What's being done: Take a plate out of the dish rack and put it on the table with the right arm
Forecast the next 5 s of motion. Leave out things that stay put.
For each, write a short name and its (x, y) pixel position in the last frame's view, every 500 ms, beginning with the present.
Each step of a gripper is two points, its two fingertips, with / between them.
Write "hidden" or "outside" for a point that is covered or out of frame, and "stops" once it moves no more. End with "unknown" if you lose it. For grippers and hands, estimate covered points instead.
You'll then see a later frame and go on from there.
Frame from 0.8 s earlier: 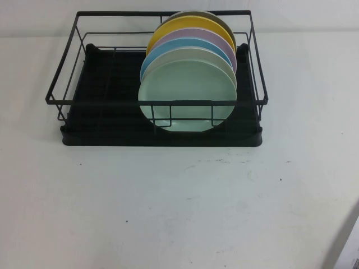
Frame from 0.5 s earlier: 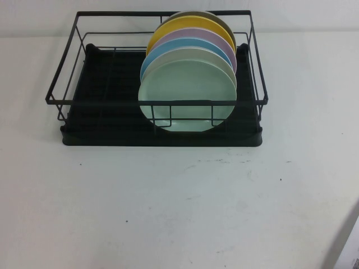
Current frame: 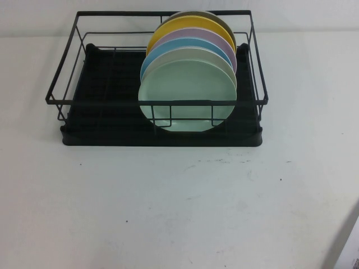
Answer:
mint green plate: (187, 97) (187, 97) (187, 97) (187, 97) (187, 97) (187, 97) (186, 92) (183, 84) (179, 75) (192, 131) (205, 188)
black robot gripper: outside outside outside (331, 110)/(333, 99) (274, 105)/(276, 97) (220, 91)/(223, 87) (208, 77)/(211, 75) (204, 66)/(208, 65) (201, 55)/(204, 54) (220, 117)/(223, 111) (238, 178)/(242, 168)

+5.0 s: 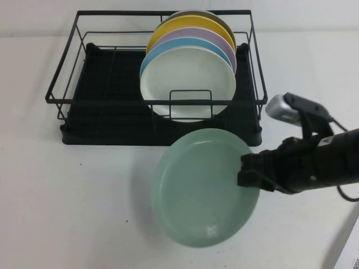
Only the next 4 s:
mint green plate: (205, 188) (195, 189) (184, 190) stops
black robot gripper: (238, 178)/(242, 168) (225, 178)/(229, 170) (211, 179)/(215, 173) (227, 165)/(225, 155) (271, 208)/(266, 196) (307, 203)/(302, 192) outside outside outside

